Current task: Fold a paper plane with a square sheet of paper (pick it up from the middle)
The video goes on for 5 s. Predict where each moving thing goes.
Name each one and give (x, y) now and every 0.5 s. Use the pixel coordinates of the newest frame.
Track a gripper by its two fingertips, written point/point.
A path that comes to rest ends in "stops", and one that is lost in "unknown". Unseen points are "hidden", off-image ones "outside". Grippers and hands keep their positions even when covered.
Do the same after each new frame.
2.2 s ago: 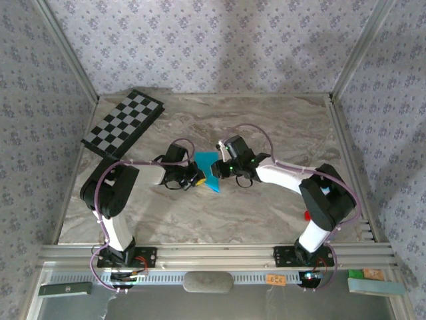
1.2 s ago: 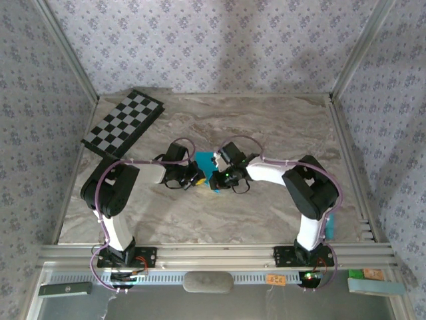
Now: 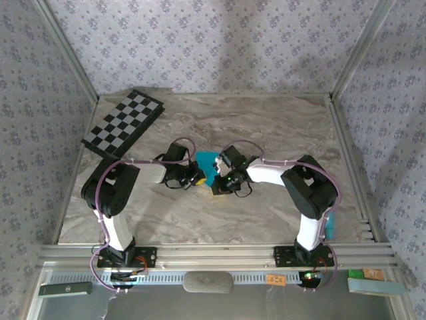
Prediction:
robot's left gripper: (205, 179)/(205, 179) (205, 179)/(205, 179) (205, 179)/(205, 179) (205, 174)/(207, 173) (207, 176)/(208, 175) (209, 182)/(210, 182) (206, 178)/(207, 178) (197, 171)/(198, 171) (190, 161)/(193, 159) (194, 171)/(198, 168) (196, 174)/(200, 170)
robot's right gripper: (213, 193)/(215, 193) (213, 188)/(215, 188) (212, 185)/(213, 185) (214, 189)/(216, 189) (215, 189)/(216, 189) (215, 189)/(216, 189) (216, 190)/(217, 190) (219, 189)/(219, 188) (216, 181)/(219, 181) (214, 173)/(217, 173) (218, 178)/(220, 178)

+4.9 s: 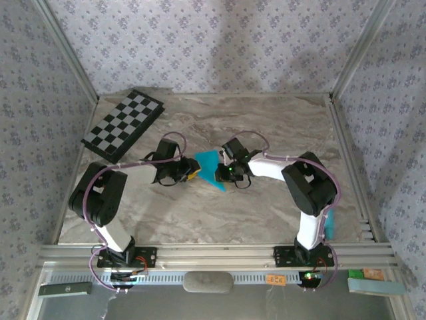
robot's left gripper: (196, 173)/(200, 169) (198, 176)/(201, 172) (200, 174)/(203, 171) (203, 171)/(204, 170) (205, 169)/(205, 169) (205, 168)/(206, 168) (205, 169)/(205, 168) (196, 165)/(199, 161) (196, 171)/(198, 168) (201, 171)/(204, 168) (201, 172)/(203, 169)
robot's right gripper: (218, 178)/(221, 178) (218, 178)/(220, 178) (218, 178)/(220, 178) (218, 176)/(221, 176) (217, 174)/(226, 170) (212, 180)/(221, 174) (216, 180)/(222, 177) (217, 180)/(220, 178) (217, 179)/(219, 178) (216, 180)/(218, 179) (215, 179)/(220, 176)

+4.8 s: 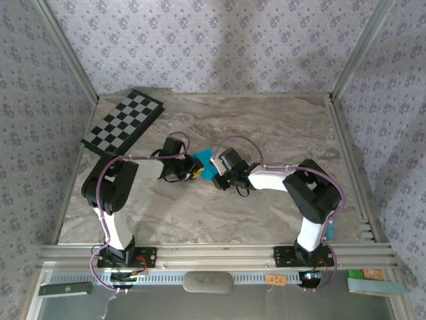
robot's right gripper: (216, 180)/(220, 177) (216, 178)/(220, 174) (217, 177)/(218, 176) (216, 178)/(216, 178) (216, 177)/(216, 177) (216, 176)/(216, 176) (216, 175)/(217, 175) stops

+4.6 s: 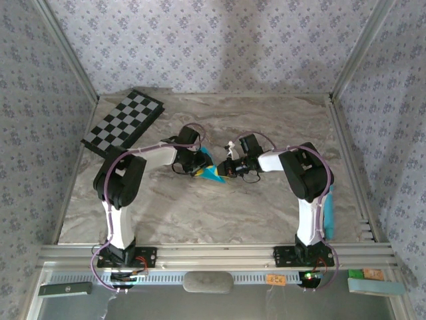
robot's left gripper: (203, 172)/(210, 167) (203, 172)/(209, 168) (203, 172)/(209, 168) (203, 173)/(210, 168) (203, 173)/(209, 168) (203, 173)/(210, 168) (202, 171)/(210, 166) (199, 169)/(206, 164) (204, 166)/(209, 163) (209, 167)/(212, 164) (211, 166)/(213, 164)

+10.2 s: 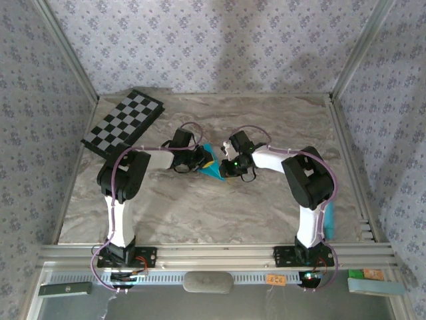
robot's right gripper: (221, 175)/(223, 175) (221, 175)/(223, 175) (221, 164)/(224, 164) (215, 171)/(216, 171) (216, 173)/(216, 173) (216, 174)/(217, 174) (216, 174)/(217, 174) (216, 174)/(217, 174) (219, 175)/(219, 175) (221, 177)/(221, 177) (227, 181)/(227, 181)

